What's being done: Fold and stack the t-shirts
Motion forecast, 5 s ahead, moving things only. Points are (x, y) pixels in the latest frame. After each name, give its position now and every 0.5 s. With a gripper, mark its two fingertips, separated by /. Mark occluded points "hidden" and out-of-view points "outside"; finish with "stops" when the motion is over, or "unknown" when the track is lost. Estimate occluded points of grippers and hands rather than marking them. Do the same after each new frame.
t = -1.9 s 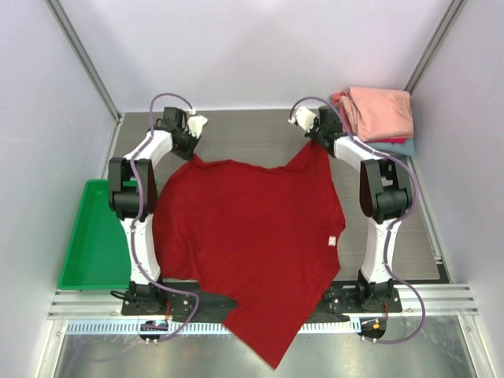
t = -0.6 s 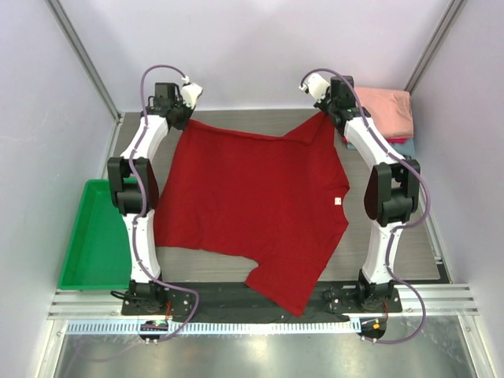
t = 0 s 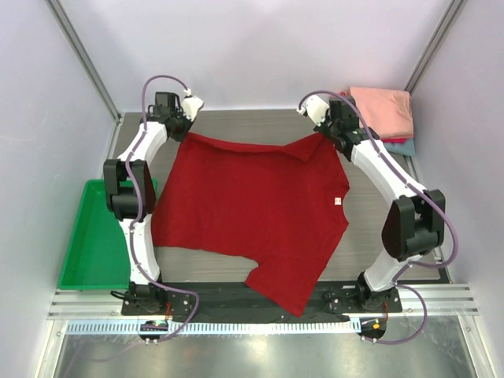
robot's left gripper: (185, 135)/(185, 135) (183, 140)/(183, 140) (180, 146)/(180, 147) (179, 155)/(180, 155) (179, 160)/(179, 160) (168, 135)/(174, 139) (181, 154)/(187, 156) (178, 146)/(190, 149) (172, 147)/(185, 150) (174, 147)/(186, 149) (172, 137)/(183, 138)
robot's right gripper: (338, 128)/(338, 128) (340, 143)/(340, 143) (341, 153)/(341, 152) (341, 172)/(341, 172) (338, 185)/(338, 185) (327, 173)/(333, 168) (339, 170)/(345, 168) (338, 170)/(345, 168) (339, 170)/(343, 169) stops

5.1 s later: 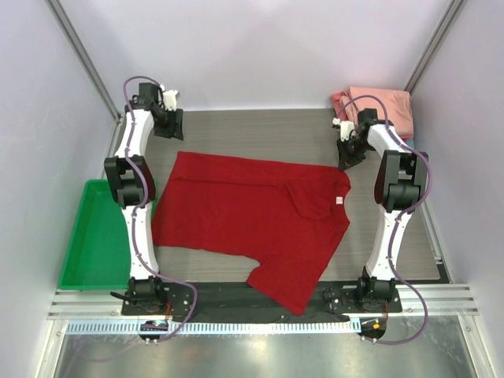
dark red t-shirt: (255, 218) (255, 218) (255, 218) (255, 218) (260, 194) (274, 184) (279, 203) (270, 218) (266, 213) (265, 183) (264, 136)
robot's left gripper: (172, 137)/(183, 139) (173, 148)/(183, 149) (179, 152)/(183, 153) (184, 152)/(184, 152) (174, 129)/(175, 129) (164, 132)/(164, 132) (134, 141)/(135, 141) (174, 168)/(174, 168) (186, 169)/(186, 169) (183, 143)/(183, 143) (158, 109)/(159, 109)
robot's right gripper: (340, 171)/(340, 171) (340, 171)/(340, 171) (340, 171)/(340, 171) (341, 170)/(341, 170) (349, 144)/(350, 144) (378, 132)/(379, 132) (412, 150)/(413, 150) (363, 160)/(363, 160) (339, 156)/(340, 156) (340, 129)/(340, 129) (366, 89)/(367, 89)

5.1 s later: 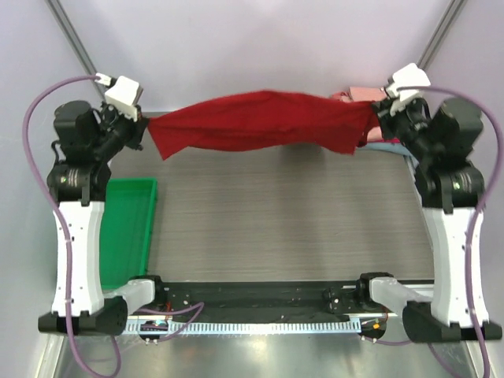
dark red t-shirt: (264, 121) (273, 186) (271, 219) (268, 215) (264, 205) (263, 198) (266, 193) stops
robot's left gripper: (148, 118)/(148, 118) (129, 108)/(129, 108) (192, 168)/(192, 168) (180, 154)/(180, 154) (176, 157)/(176, 157) (169, 150)/(170, 150) (165, 134)/(174, 137) (177, 112)/(185, 115) (193, 154)/(199, 156) (186, 147)/(193, 149) (184, 138)/(193, 141)
robot's right gripper: (375, 103)/(376, 102) (399, 94)/(400, 94) (340, 155)/(341, 155) (334, 150)/(334, 149) (338, 144)/(338, 143) (335, 139)/(336, 139) (335, 133)/(340, 130) (343, 107)/(354, 100) (333, 163)/(341, 156) (315, 177)/(322, 170) (312, 166)/(319, 159)

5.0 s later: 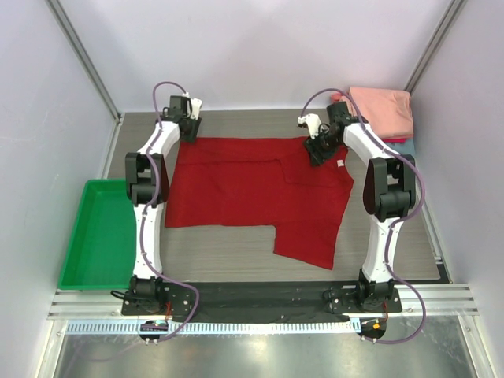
dark red t-shirt: (264, 190) (263, 189) (263, 189) (263, 189) (263, 189) (263, 189) (263, 189) (263, 189) (263, 188) (263, 183) (263, 176)
robot's left gripper: (184, 138)/(193, 141) (175, 132)/(187, 135) (167, 147)/(179, 151) (168, 178)/(181, 182) (164, 175)/(177, 180) (163, 180)/(175, 186) (167, 205)/(178, 212) (164, 216)/(174, 222) (165, 222)/(167, 223) (171, 213)/(171, 213) (175, 181)/(175, 182)
robot's right gripper: (311, 166)/(319, 158) (317, 168)/(324, 159) (333, 211)/(335, 197) (330, 257)/(324, 245) (334, 270)/(326, 259) (326, 267)/(325, 267) (326, 260)/(326, 260) (326, 260)/(326, 259) (325, 258)/(325, 258) (323, 214)/(323, 214) (324, 184)/(324, 184)

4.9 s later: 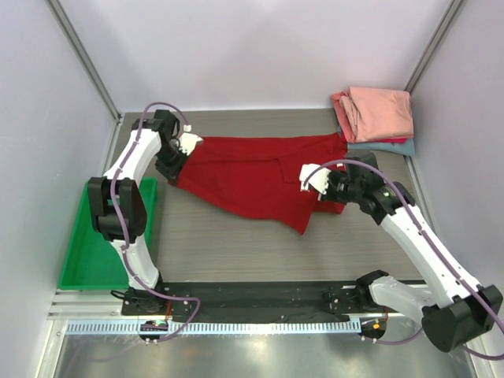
dark red t-shirt: (263, 177) (262, 168) (261, 164) stops
robot's left gripper: (175, 183)/(175, 184) (175, 171)/(175, 171) (179, 159)/(179, 159) (171, 157)/(176, 159) (184, 183)/(186, 184) (185, 184)/(187, 185) (185, 184)/(186, 185) (184, 185)/(187, 186) (174, 179)/(178, 187) (173, 183)/(176, 191) (173, 183)/(175, 189)
robot's right gripper: (325, 188)/(325, 188) (331, 149)/(331, 149) (321, 129)/(321, 129) (318, 132)/(325, 126) (300, 167)/(305, 160) (299, 171)/(303, 166) (302, 170)/(302, 170) (282, 129)/(286, 122) (302, 144)/(307, 136) (306, 156)/(311, 148) (306, 157)/(311, 149)

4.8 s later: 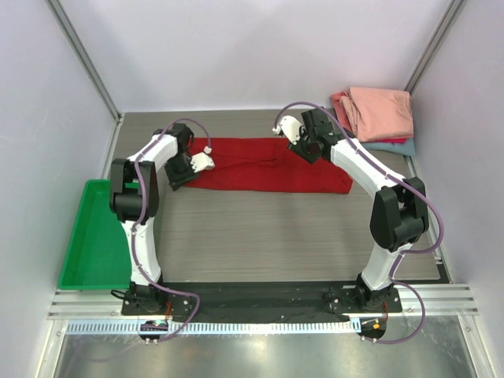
dark red t-shirt: (261, 164) (261, 164) (261, 164) (261, 164) (261, 164) (255, 181) (252, 188) (252, 188) (250, 192) (252, 193) (254, 197)
robot's left gripper: (173, 182)/(176, 190) (169, 179)/(172, 187) (171, 186)/(174, 195) (172, 186)/(175, 193) (173, 185)/(174, 187) (169, 224)/(169, 224) (185, 241)/(185, 241) (224, 259)/(223, 261) (236, 257)/(235, 261) (226, 262)/(226, 265) (239, 283)/(239, 286)
robot's right gripper: (306, 157)/(311, 149) (306, 157)/(311, 149) (305, 156)/(310, 148) (305, 159)/(310, 151) (305, 159)/(309, 151) (314, 159)/(319, 153) (315, 166)/(319, 161) (302, 138)/(305, 133) (296, 138)/(300, 133) (298, 146)/(303, 141) (289, 146)/(294, 141)

